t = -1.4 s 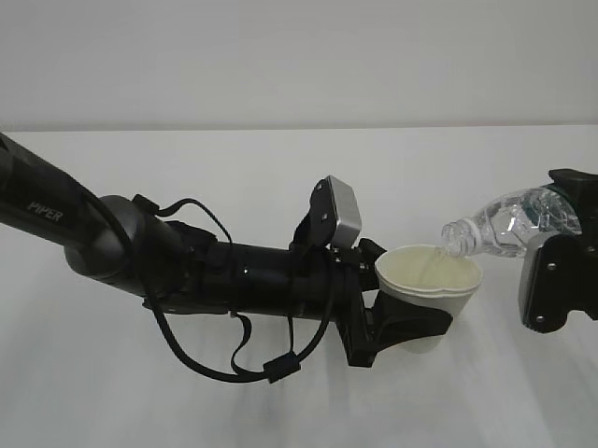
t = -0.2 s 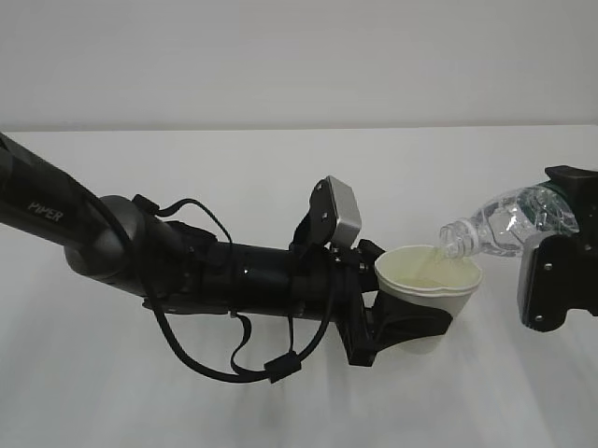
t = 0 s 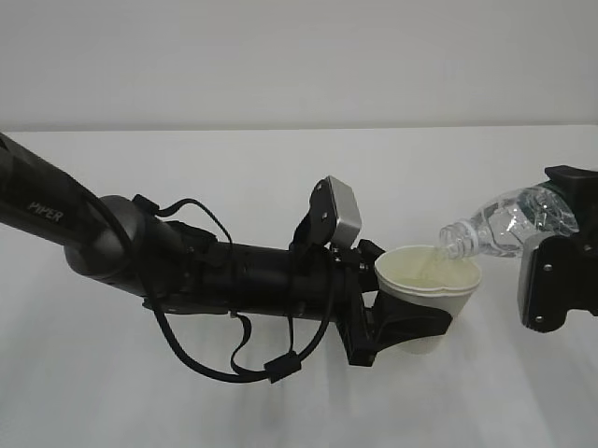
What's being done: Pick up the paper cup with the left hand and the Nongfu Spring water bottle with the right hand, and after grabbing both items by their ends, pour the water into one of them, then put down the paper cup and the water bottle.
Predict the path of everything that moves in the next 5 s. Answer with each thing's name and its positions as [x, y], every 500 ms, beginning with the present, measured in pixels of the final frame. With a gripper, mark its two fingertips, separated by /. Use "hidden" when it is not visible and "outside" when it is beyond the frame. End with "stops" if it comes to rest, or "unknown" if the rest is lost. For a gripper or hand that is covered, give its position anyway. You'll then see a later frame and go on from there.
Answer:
white paper cup: [426, 296] [426, 296] [425, 296] [424, 297] [423, 298] [423, 298] [422, 299] [422, 299] [422, 296] [413, 280] [400, 262]
clear water bottle with green label: [535, 219] [535, 219] [535, 219] [534, 219] [534, 220] [533, 220] [532, 220] [531, 220] [529, 224] [539, 199] [554, 172]
robot's left gripper: [441, 292]/[459, 327] [441, 292]/[458, 327] [441, 292]/[458, 328] [439, 293]/[456, 329] [437, 294]/[454, 330] [437, 295]/[454, 330] [437, 296]/[454, 331] [437, 296]/[454, 331] [436, 293]/[454, 328] [430, 286]/[448, 319] [418, 259]/[436, 288]
robot's right gripper: [551, 212]/[556, 174] [551, 213]/[556, 174] [552, 212]/[556, 174] [552, 212]/[556, 174] [551, 212]/[555, 174] [549, 212]/[554, 174] [547, 212]/[551, 174] [547, 212]/[551, 174] [542, 218]/[550, 179] [539, 204]/[557, 166] [548, 180]/[584, 147]

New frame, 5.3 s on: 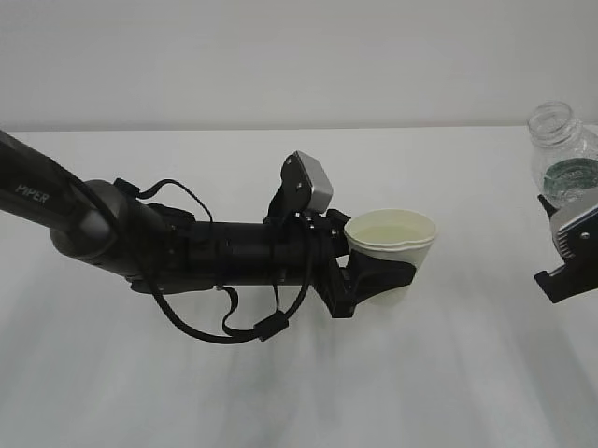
white paper cup: [388, 255] [365, 239] [340, 223] [325, 215] [326, 216] [326, 217] [326, 217] [326, 217] [316, 212] [288, 195] [242, 184]
clear water bottle with green label: [571, 179] [564, 190] [510, 193] [473, 196] [464, 195] [462, 195] [461, 197] stops
robot's left gripper: [403, 250]/[421, 277] [379, 235]/[397, 259] [343, 215]/[360, 235] [339, 214]/[356, 234] [340, 215]/[356, 236] [340, 216]/[356, 236] [340, 217]/[356, 237] [341, 217]/[356, 238] [330, 211]/[346, 230] [297, 193]/[314, 209] [254, 180]/[270, 193]
robot's right gripper: [550, 200]/[591, 175] [524, 228]/[565, 214] [467, 225]/[501, 213] [440, 224]/[471, 217] [431, 213]/[461, 210] [429, 216]/[458, 213] [427, 216]/[460, 213] [424, 220]/[465, 216] [453, 215]/[501, 207] [503, 224]/[560, 214] [516, 238]/[574, 228]

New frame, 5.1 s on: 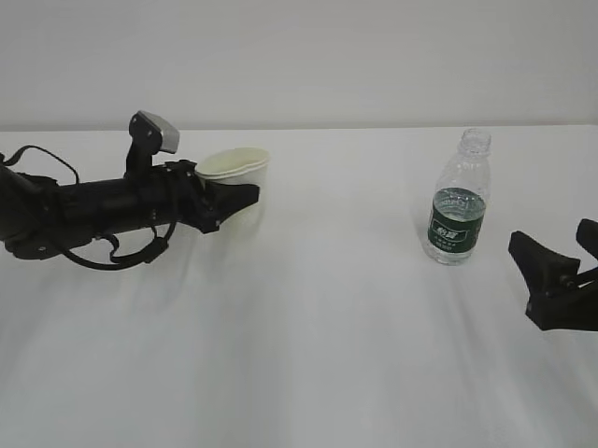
white paper cup: [235, 182] [199, 193] [163, 203] [141, 209] [135, 209] [129, 208] stops
robot's left gripper: [244, 181]/[261, 193] [196, 171]/[215, 180] [167, 188]/[189, 196] [141, 207]/[166, 213] [130, 203]/[156, 208] [127, 204]/[153, 208] [128, 204]/[157, 209] [126, 203]/[161, 210] [123, 206]/[164, 214] [117, 222]/[159, 230] [87, 216]/[132, 220]

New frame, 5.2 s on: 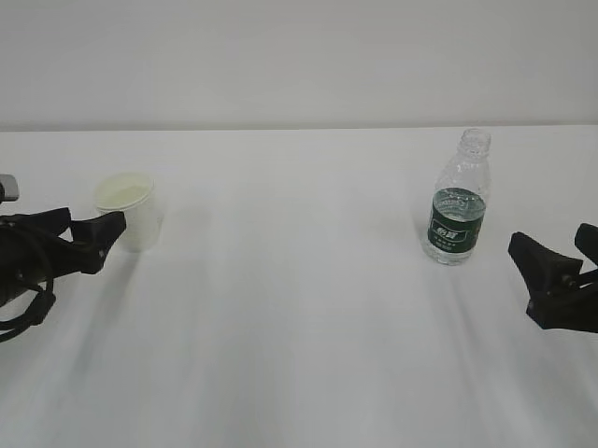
robot's left gripper: [77, 215]/[123, 218] [39, 203]/[87, 205] outside/[26, 130] outside outside stops
robot's right gripper: [516, 243]/[573, 236] [536, 221]/[596, 215] [585, 202]/outside outside outside outside stops

